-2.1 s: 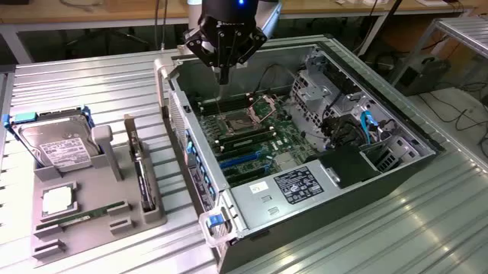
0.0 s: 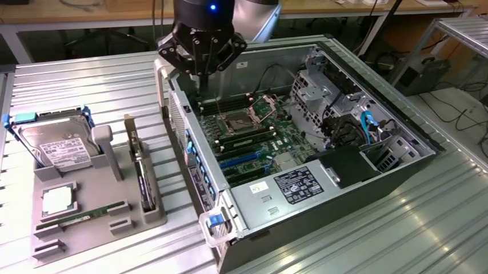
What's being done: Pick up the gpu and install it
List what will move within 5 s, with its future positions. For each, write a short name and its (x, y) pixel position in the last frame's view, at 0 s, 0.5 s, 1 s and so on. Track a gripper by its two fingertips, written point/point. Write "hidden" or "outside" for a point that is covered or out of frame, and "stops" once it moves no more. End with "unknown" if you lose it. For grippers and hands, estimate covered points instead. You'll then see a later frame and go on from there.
gripper: (202, 90)/(202, 90) (192, 95)/(191, 95) (181, 102)/(181, 102) (172, 109)/(171, 110) (152, 123)/(151, 123) (135, 131)/(134, 131) (132, 134)/(132, 134) (132, 134)/(132, 134) (132, 134)/(132, 134) (139, 133)/(125, 135) (144, 133)/(120, 137)

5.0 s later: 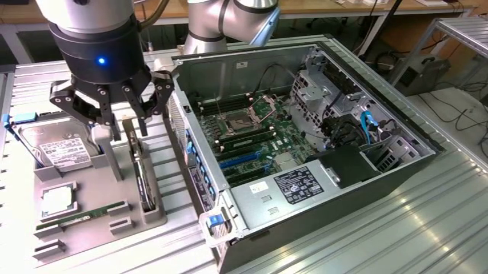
gripper: (144, 133)/(120, 137) (145, 138)/(122, 142) (146, 144)/(124, 148) (147, 148)/(126, 152) (148, 152)/(126, 156) (147, 156)/(126, 160) (147, 160)/(126, 165) (147, 164)/(127, 168) (148, 167)/(128, 172) stops

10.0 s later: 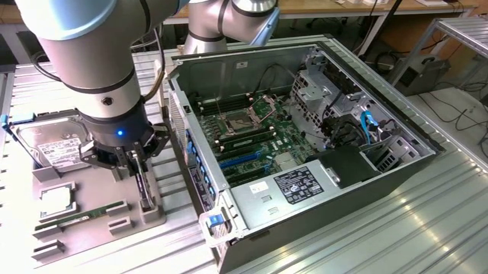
graphics card: (138, 170) (137, 166) (135, 162) (134, 158) (137, 148) (140, 137) (143, 127) (148, 117) (163, 111) (179, 104) (194, 98)
gripper: (143, 169)/(133, 172) (142, 166)/(132, 169) (141, 162)/(131, 165) (139, 156)/(129, 159) (138, 147)/(127, 150) (141, 137)/(129, 140) (147, 124)/(135, 127) (154, 114)/(141, 117) (162, 102)/(149, 105) (176, 89)/(163, 91) (196, 85)/(183, 87)

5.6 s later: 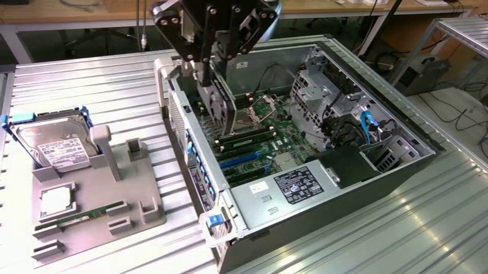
graphics card: (213, 90) (227, 89) (240, 89) (251, 87) (260, 85) (267, 83) (274, 81) (278, 80) stops
gripper: (218, 81)/(206, 83) (232, 81)/(221, 83) (245, 82)/(234, 83) (255, 81)/(245, 82) (265, 78)/(256, 79) (273, 75)/(264, 77) (280, 73)/(273, 75) stops

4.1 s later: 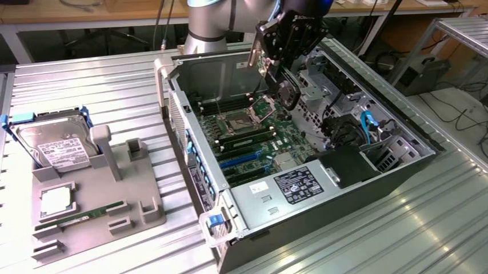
gripper: (282, 73)/(275, 75) (282, 73)/(275, 75) (282, 73)/(275, 75) (281, 73)/(275, 76) (281, 73)/(275, 76) (280, 74)/(275, 77) (280, 74)/(276, 78) (279, 75)/(276, 79) (278, 76)/(276, 81) stops

